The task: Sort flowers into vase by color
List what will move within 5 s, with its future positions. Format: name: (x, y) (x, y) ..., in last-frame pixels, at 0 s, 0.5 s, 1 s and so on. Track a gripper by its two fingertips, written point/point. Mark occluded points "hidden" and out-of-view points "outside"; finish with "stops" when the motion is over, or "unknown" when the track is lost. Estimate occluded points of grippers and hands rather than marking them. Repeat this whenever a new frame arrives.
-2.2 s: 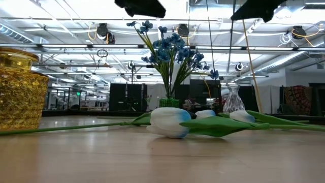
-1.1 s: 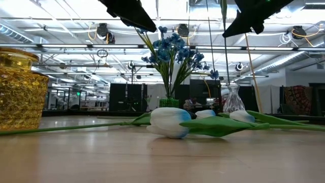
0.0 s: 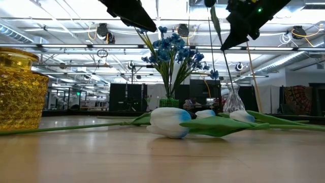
dark tulip: (222, 48) (222, 63) stops
robot's left gripper: (155, 31)/(153, 29) (155, 31)/(153, 29) (154, 32)/(154, 29) (150, 27)/(149, 21) (147, 72)/(148, 70) (135, 92)/(137, 94) (130, 114)/(132, 118) (128, 119)/(130, 123) (122, 114)/(124, 118) (113, 117)/(116, 121) (113, 110)/(115, 114)
robot's right gripper: (222, 50)/(222, 50) (223, 59)/(225, 59) (231, 54)/(234, 55) (238, 50)/(242, 52) (238, 50)/(242, 52) (238, 50)/(242, 52) (242, 51)/(244, 54) (244, 47)/(246, 51) stops

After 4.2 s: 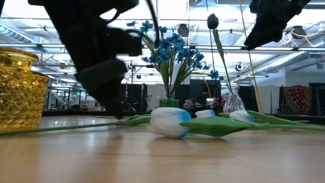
dark tulip: (100, 124) (100, 124) (100, 124) (99, 124) (137, 71) (164, 17) (169, 5) (175, 8) (182, 10) (192, 10) (202, 11)
robot's left gripper: (119, 112)/(121, 116) (113, 114)/(116, 118) (109, 121)/(112, 125) (111, 127)/(111, 128) (144, 83)/(144, 83) outside outside outside outside outside (163, 1)/outside
robot's right gripper: (245, 45)/(247, 50) (246, 46)/(248, 50) (246, 46)/(248, 50) (246, 46)/(248, 51) (245, 45)/(247, 50) (245, 6)/(244, 17) outside outside outside outside outside

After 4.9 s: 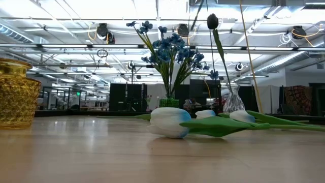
dark tulip: (199, 10) (213, 19) (227, 28) (241, 37) (239, 48) (240, 61) (243, 61) stops
dark tulip: (140, 117) (140, 117) (140, 117) (140, 117) (140, 117) (140, 117) (140, 117) (140, 117) (140, 117) (136, 117) (129, 113)
robot's left gripper: outside (133, 55)/(131, 56) (136, 79)/(135, 81) (133, 88)/(132, 90) (136, 89)/(135, 91) (140, 108)/(139, 110) (137, 109)/(136, 111) (130, 109)/(130, 111) (131, 112)/(129, 116) (133, 119)/(131, 121) (129, 117)/(129, 117)
robot's right gripper: outside outside (245, 14)/(245, 14) (239, 27)/(239, 27) (236, 40)/(237, 41) (234, 50)/(239, 52) (241, 44)/(246, 49) (242, 36)/(246, 42) (243, 36)/(247, 42) (242, 32)/(246, 38) (243, 25)/(246, 33)

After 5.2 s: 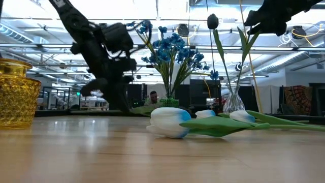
dark tulip: (126, 110) (130, 69) (133, 29) (150, 9) (173, 4) (183, 5) (184, 7) (182, 7) (191, 8) hidden hidden
robot's left gripper: (126, 111)/(126, 111) (131, 73)/(130, 73) outside outside outside outside outside outside outside outside outside
robot's right gripper: (244, 26)/(247, 34) (243, 11)/(245, 22) outside/(243, 3) outside outside outside outside outside outside outside (224, 10)/(224, 11)

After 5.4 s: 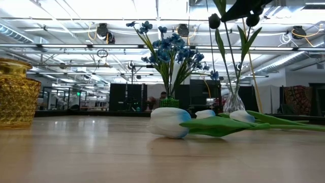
dark tulip: (227, 34) (226, 34) (227, 32) (224, 33) (226, 34) (232, 34) (237, 34) (239, 35) (239, 35) (239, 34) (237, 33)
robot's right gripper: (222, 20)/(222, 20) (221, 21)/(221, 21) (224, 16)/(224, 16) (222, 20)/(222, 21) (222, 9)/(222, 9) (235, 1)/(235, 2) (232, 18)/(232, 18) (240, 19)/(240, 20) (240, 21)/(240, 21) (237, 20)/(237, 20) (236, 17)/(236, 17)

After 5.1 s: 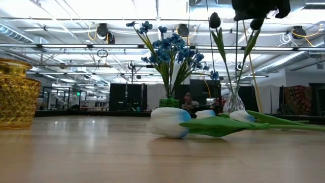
dark tulip: (237, 33) (234, 45) (227, 55) (228, 58) stops
white and blue tulip: (283, 121) (283, 121) (283, 121) (283, 121) (283, 121) (283, 121) (283, 121) (283, 121) (281, 102) (268, 39) (261, 6)
robot's right gripper: (236, 18)/(236, 18) (231, 32)/(232, 32) (220, 43)/(224, 44) (227, 43)/(234, 46) (231, 31)/(237, 37) (272, 25)/(265, 40) (323, 102)/(309, 105) (324, 134)/(308, 129) (320, 132)/(319, 131) (256, 12)/(256, 12) outside

